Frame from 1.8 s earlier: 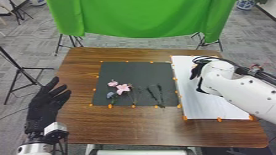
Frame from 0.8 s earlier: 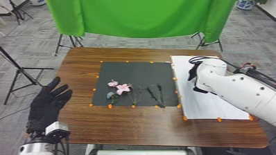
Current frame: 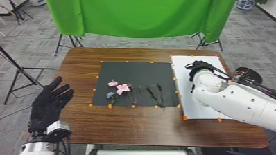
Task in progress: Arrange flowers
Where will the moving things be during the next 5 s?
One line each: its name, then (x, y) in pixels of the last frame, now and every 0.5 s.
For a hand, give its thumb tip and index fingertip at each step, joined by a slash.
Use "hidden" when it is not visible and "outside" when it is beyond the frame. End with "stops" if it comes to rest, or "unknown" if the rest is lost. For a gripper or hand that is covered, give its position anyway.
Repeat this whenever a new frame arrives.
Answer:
left hand: (45, 87)/(60, 78) (46, 88)/(60, 79) (44, 88)/(59, 79) (43, 88)/(57, 80) (43, 88)/(57, 79) (44, 87)/(58, 78) (44, 87)/(59, 79) (44, 88)/(59, 80) (44, 89)/(59, 81) (43, 92)/(57, 83) (39, 91)/(54, 82)
right hand: (194, 81)/(190, 80) (192, 74)/(188, 74) (166, 78)/(162, 77) (143, 82)/(138, 81) (139, 86)/(134, 86) (138, 87)/(132, 87) (139, 88)/(133, 87) (140, 88)/(132, 86) (141, 87)/(131, 84) (145, 83)/(133, 79) (176, 71)/(164, 69)

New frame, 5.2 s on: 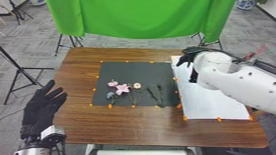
left hand: (38, 90)/(53, 81) (40, 90)/(54, 80) (41, 89)/(55, 80) (40, 89)/(55, 80) (40, 90)/(55, 81) (40, 90)/(55, 81) (41, 90)/(55, 81) (41, 89)/(56, 81) (42, 90)/(56, 81) (43, 90)/(57, 81) (45, 88)/(59, 79)
right hand: (188, 67)/(177, 65) (199, 71)/(189, 70) (204, 77)/(197, 77) (196, 80)/(191, 80) (184, 77)/(179, 77) (171, 75)/(167, 74) (158, 79)/(153, 78) (155, 85)/(150, 84) (155, 84)/(146, 83) (161, 72)/(148, 72) (180, 65)/(167, 65)

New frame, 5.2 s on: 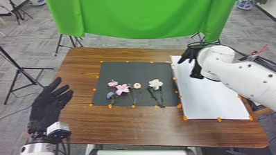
peach-pink flower: hidden (198, 67) (204, 71) (204, 75) hidden hidden (183, 79) (173, 91) (169, 96) stops
left hand: (45, 87)/(60, 78) (46, 86)/(60, 77) (47, 86)/(61, 77) (48, 87)/(62, 78) (49, 87)/(63, 78) (49, 88)/(64, 79) (50, 88)/(64, 79) (51, 87)/(65, 78) (51, 87)/(65, 79) (52, 87)/(66, 79) (52, 89)/(66, 81)
right hand: (190, 63)/(178, 63) (196, 68)/(187, 70) (203, 71)/(194, 72) (205, 77)/(198, 78) (207, 81)/(203, 81) (197, 76)/(192, 76) (183, 78)/(178, 78) (174, 90)/(169, 90) (170, 95)/(164, 95) (171, 97)/(161, 93) (171, 90)/(159, 82)

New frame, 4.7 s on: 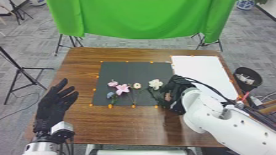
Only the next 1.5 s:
left hand: (52, 88)/(66, 80) (52, 90)/(66, 82) (38, 93)/(53, 83) (30, 90)/(44, 80)
right hand: (171, 96)/(160, 91) (171, 87)/(158, 77) (186, 46)/(180, 49) (222, 42)/(212, 45)

